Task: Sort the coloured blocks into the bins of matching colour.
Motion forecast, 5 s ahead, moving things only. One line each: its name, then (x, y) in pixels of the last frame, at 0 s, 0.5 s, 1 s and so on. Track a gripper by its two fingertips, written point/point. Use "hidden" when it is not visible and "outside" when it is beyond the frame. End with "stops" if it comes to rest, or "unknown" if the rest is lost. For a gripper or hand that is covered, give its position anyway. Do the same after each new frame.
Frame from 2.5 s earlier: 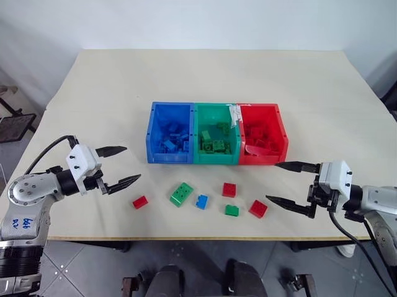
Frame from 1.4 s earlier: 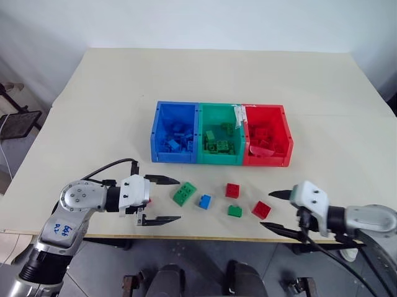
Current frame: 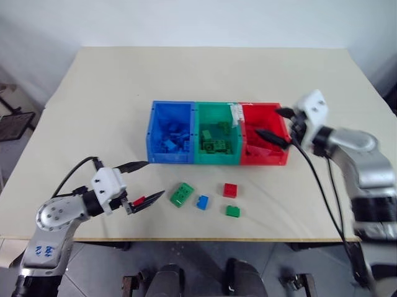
red square block: (230, 191) (227, 189) (231, 176) (243, 144) (256, 111) (244, 129) (247, 129) (248, 130) (247, 129) (245, 129) hidden
small green block: (233, 211) (230, 210) (230, 209) (230, 210) (231, 210) (230, 210) (233, 210) (233, 210) (232, 209) (221, 170) (213, 128)
left gripper: (150, 163)/(165, 191) (172, 166)/(181, 196) (175, 165)/(182, 197) (171, 162)/(181, 194) (167, 160)/(181, 190) (164, 157)/(179, 186) (184, 170)/(189, 202) (170, 180)/(174, 213) (163, 191)/(165, 226) (153, 178)/(164, 209) (137, 171)/(153, 197)
right gripper: (275, 110)/(255, 130) (287, 158)/(275, 184) (272, 161)/(264, 186) (267, 133)/(257, 151) (263, 106)/(249, 117) (270, 102)/(251, 119) (298, 159)/(287, 186) (256, 183)/(252, 213) (233, 196)/(232, 214) (224, 166)/(220, 176) (230, 137)/(224, 151)

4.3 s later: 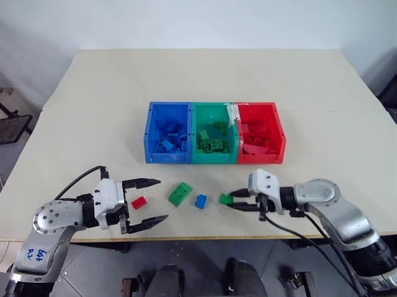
small green block: (226, 199) (212, 127) (215, 130) (221, 132) (225, 132) (226, 132) (228, 132) (224, 132) stops
small blue block: (201, 201) (199, 202) (198, 202) (201, 201) (204, 201) (208, 196) (197, 153) (177, 130) (174, 139) stops
left gripper: (161, 181)/(169, 215) (141, 173)/(158, 199) (132, 167)/(146, 193) (155, 171)/(162, 200) (196, 186)/(195, 212) (207, 188)/(206, 203) (193, 148)/(198, 160) (169, 119)/(183, 137) (128, 143)/(143, 166) (139, 171)/(150, 195) (171, 185)/(179, 206)
right gripper: (228, 194)/(226, 205) (217, 124)/(212, 133) (250, 156)/(244, 178) (272, 177)/(266, 208) (280, 186)/(273, 220) (285, 194)/(276, 228) (285, 168)/(270, 200) (279, 151)/(263, 182) (261, 162)/(253, 195) (256, 171)/(252, 204) (259, 180)/(255, 213)

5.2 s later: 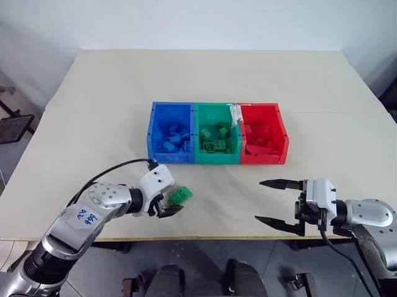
large green block: (180, 197) (202, 161) (224, 124) (209, 135) (203, 140) (203, 140) (203, 140) (208, 140) hidden (207, 140) (201, 140)
small red block: hidden hidden hidden (141, 203) (140, 204) (140, 204) (152, 195) (219, 150) (273, 119) (259, 134) (252, 134)
left gripper: (176, 189)/(184, 207) (198, 152)/(207, 169) (220, 115)/(230, 131) (195, 116)/(207, 141) (128, 155)/(139, 182) (125, 187)/(133, 213) (159, 186)/(164, 202) (223, 144)/(228, 155) (277, 108)/(282, 121) (248, 108)/(259, 136) (182, 129)/(189, 163)
right gripper: (259, 183)/(254, 217) (283, 170)/(268, 198) (307, 158)/(281, 179) (300, 151)/(275, 175) (249, 166)/(241, 200) (237, 173)/(234, 207) (261, 179)/(254, 211) (296, 166)/(275, 192) (329, 165)/(299, 184) (317, 166)/(289, 187) (283, 159)/(266, 187)

